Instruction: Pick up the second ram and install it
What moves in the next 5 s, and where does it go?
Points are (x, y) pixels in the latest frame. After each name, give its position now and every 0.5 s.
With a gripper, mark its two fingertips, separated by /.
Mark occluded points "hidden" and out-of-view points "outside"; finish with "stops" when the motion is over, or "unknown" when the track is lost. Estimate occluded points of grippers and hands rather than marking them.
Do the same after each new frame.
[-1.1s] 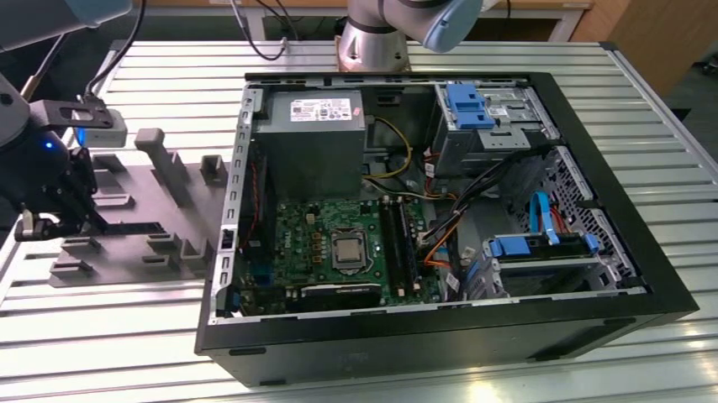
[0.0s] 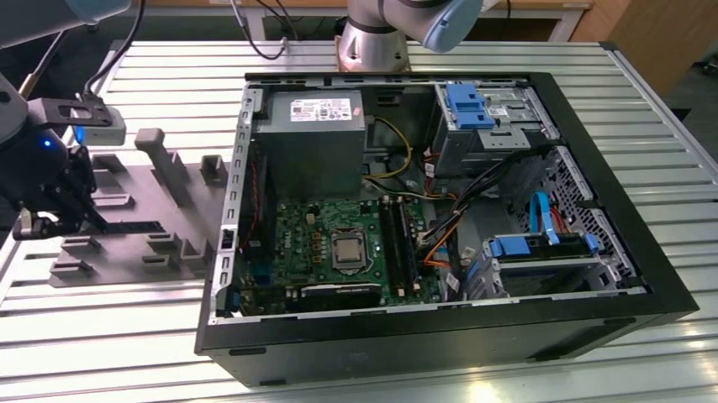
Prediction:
RAM stick: (104, 228) (104, 227) (102, 225) (101, 224) (100, 222) (99, 221) (98, 219) (96, 218) (95, 216) stops
gripper: (102, 232)/(101, 235) (102, 232)/(100, 235) (100, 230)/(99, 233) (99, 229)/(98, 232) (97, 227)/(96, 230) (96, 226)/(95, 229) (94, 225)/(93, 228) (93, 223)/(92, 226) (91, 221)/(90, 224) (89, 219)/(88, 222) (87, 217)/(86, 220)

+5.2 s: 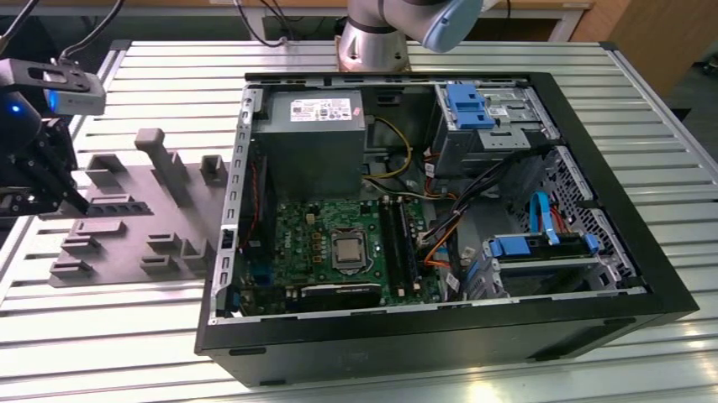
RAM stick: (91, 210) (88, 207) (85, 204) (82, 201) (80, 198) (77, 195) (74, 192) (70, 187) (67, 183) (63, 179) (59, 175)
gripper: (86, 216)/(84, 219) (83, 214)/(82, 217) (79, 210)/(78, 213) (77, 207)/(75, 210) (74, 204)/(73, 207) (71, 202)/(70, 205) (68, 199)/(67, 202) (65, 196)/(64, 199) (61, 192)/(60, 195) (58, 188)/(56, 191) (54, 184)/(52, 187)

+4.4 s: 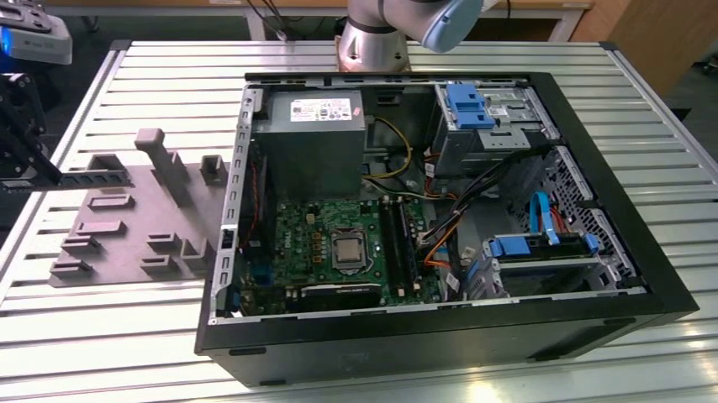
RAM stick: (64, 180) (60, 176) (56, 171) (52, 166) (47, 161) (42, 157) (37, 152) (31, 147) (26, 142) (23, 138) (23, 137)
gripper: (58, 189)/(57, 192) (54, 185)/(53, 188) (50, 181)/(49, 184) (46, 176)/(44, 179) (41, 172)/(39, 175) (36, 167)/(34, 170) (31, 162)/(30, 165) (27, 157)/(25, 161) (22, 152)/(20, 156) (17, 148)/(15, 151) (17, 147)/(15, 151)

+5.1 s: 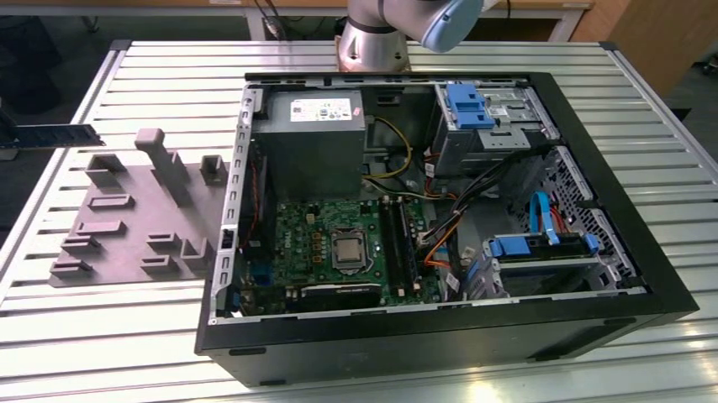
RAM stick: (22, 137) (26, 137) (29, 137) (32, 137) (36, 137) (39, 137) (41, 137) (44, 137) (46, 137) stops
gripper: (17, 147)/(15, 151) (18, 147)/(16, 151) (22, 147)/(20, 151) (26, 147)/(24, 150) (30, 147)/(28, 150) (33, 147)/(31, 150) (35, 147)/(33, 150) (38, 147)/(36, 150) (40, 147)/(38, 150) stops

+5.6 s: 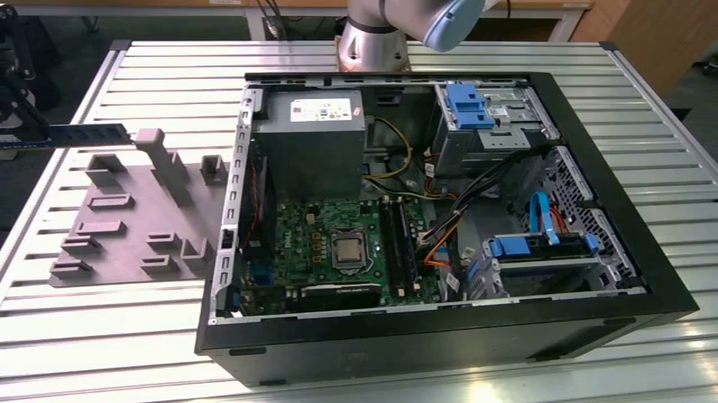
RAM stick: (54, 137) (56, 136) (59, 135) (62, 135) (65, 135) (67, 135) (70, 135) (73, 135) (76, 135) (79, 135) (83, 135)
gripper: (47, 146)/(46, 150) (50, 146)/(48, 150) (53, 146)/(51, 150) (55, 146)/(54, 150) (58, 146)/(57, 149) (62, 146)/(60, 149) (65, 146)/(63, 149) (68, 146)/(66, 149) (71, 146)/(69, 149) (74, 146)/(72, 149) (77, 145)/(75, 149)

